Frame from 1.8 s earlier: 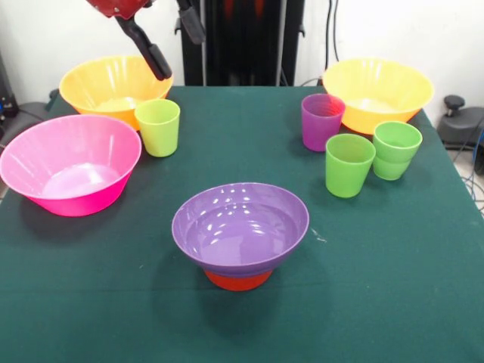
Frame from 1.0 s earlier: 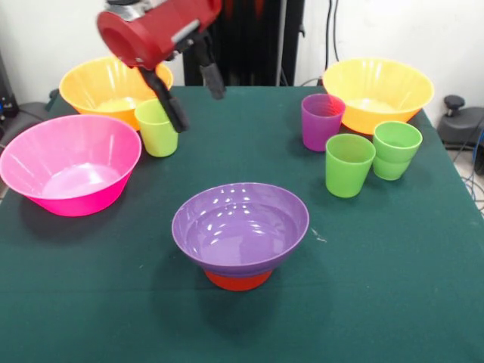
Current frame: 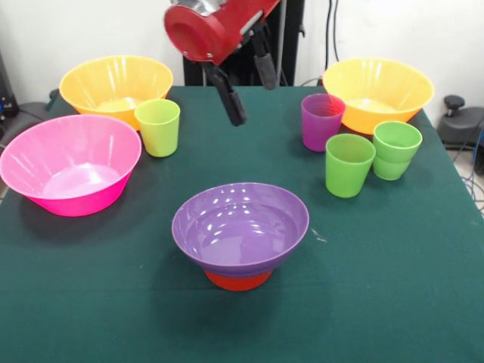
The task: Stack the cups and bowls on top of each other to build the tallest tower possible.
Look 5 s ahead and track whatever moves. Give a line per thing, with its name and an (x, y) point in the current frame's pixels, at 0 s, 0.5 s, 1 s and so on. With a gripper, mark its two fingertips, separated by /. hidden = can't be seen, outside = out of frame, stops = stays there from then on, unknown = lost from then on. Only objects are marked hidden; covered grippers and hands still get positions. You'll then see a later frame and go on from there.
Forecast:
gripper: (271, 90)/(248, 116) (239, 85)/(210, 111) (234, 87)/(204, 113) (257, 106)/(231, 134) (307, 112)/(285, 140) (309, 119)/(296, 136) (296, 130)/(296, 130) (301, 143)/(301, 143) (305, 144)/(305, 144) (294, 150)/(294, 150) (280, 171)/(280, 171)

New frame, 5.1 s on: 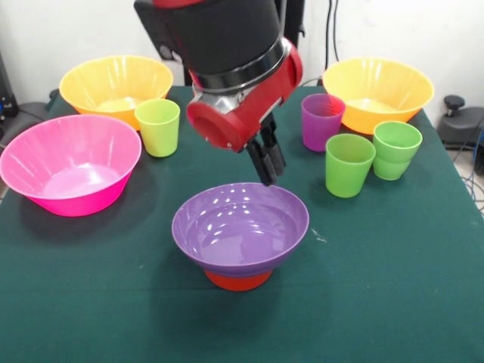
gripper: (278, 175)/(278, 175) (278, 187)/(278, 187) (288, 188)/(288, 188) (289, 199)/(289, 199) (306, 225)/(306, 225) (323, 246)/(323, 246) (321, 245)/(321, 245) (310, 232)/(310, 232) (294, 235)/(294, 235) (272, 241)/(272, 241) (233, 244)/(233, 244)

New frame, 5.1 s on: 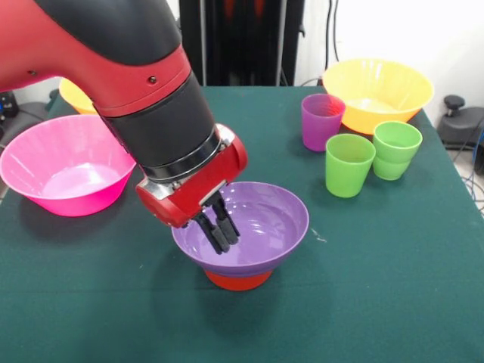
gripper: (231, 244)/(231, 244) (229, 234)/(229, 234) (243, 223)/(243, 223) (245, 223)/(245, 223) (250, 223)/(250, 223) (260, 225)/(260, 225) (263, 226)/(263, 226) (269, 229)/(269, 229) (270, 229)/(270, 229) (274, 230)/(274, 230) (284, 234)/(284, 234)

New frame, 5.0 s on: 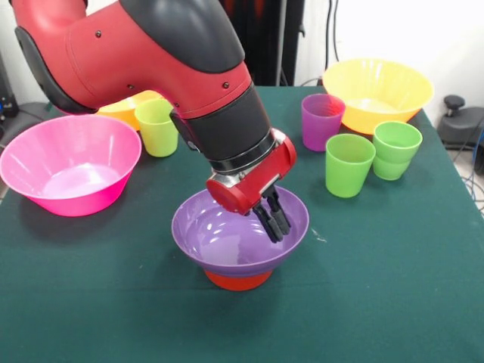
purple bowl: (240, 229) (240, 229) (242, 229) (263, 235) (316, 259) (316, 265) stops
gripper: (284, 234)/(284, 234) (282, 232)/(282, 232) (286, 230)/(286, 230) (327, 224)/(327, 224) (387, 213)/(387, 213) (386, 214)/(386, 214) (379, 219)/(379, 219) (363, 229)/(363, 229) (355, 239)/(355, 239) (346, 250)/(346, 250) (330, 252)/(330, 252)

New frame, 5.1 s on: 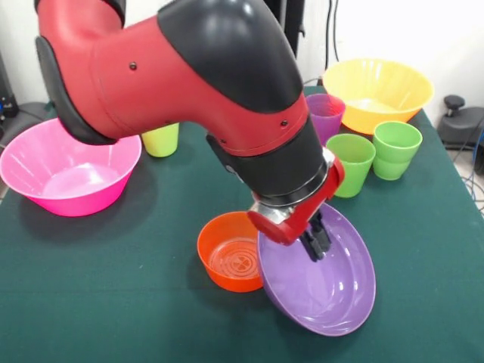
gripper: (325, 252)/(325, 252) (277, 276)/(276, 277) (177, 299)/(133, 304) (243, 239)/(211, 237) (291, 191)/(260, 197) (294, 188)/(262, 193) (311, 184)/(280, 188) (359, 168)/(326, 170) (342, 184)/(308, 183) (292, 208)/(261, 207) (295, 217)/(265, 216)

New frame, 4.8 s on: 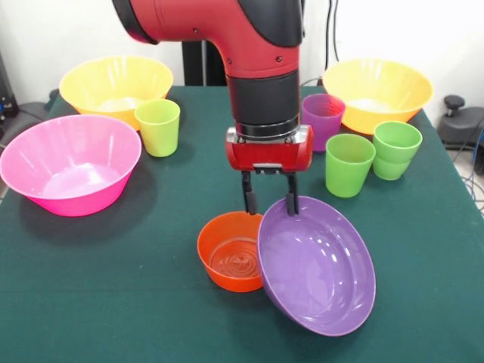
purple bowl: (316, 265) (318, 266) (320, 264) (320, 263) (320, 263) (358, 230) (360, 233) (351, 228) (361, 198) (379, 168) (395, 153)
gripper: (288, 216)/(258, 214) (312, 216)/(282, 216) (332, 213)/(302, 213) (321, 216)/(292, 216) (301, 218)/(290, 218) (302, 217)/(302, 217) (303, 216)/(303, 216) (295, 208)/(295, 208) (300, 184)/(300, 184) (325, 153)/(325, 153) (345, 137)/(345, 137)

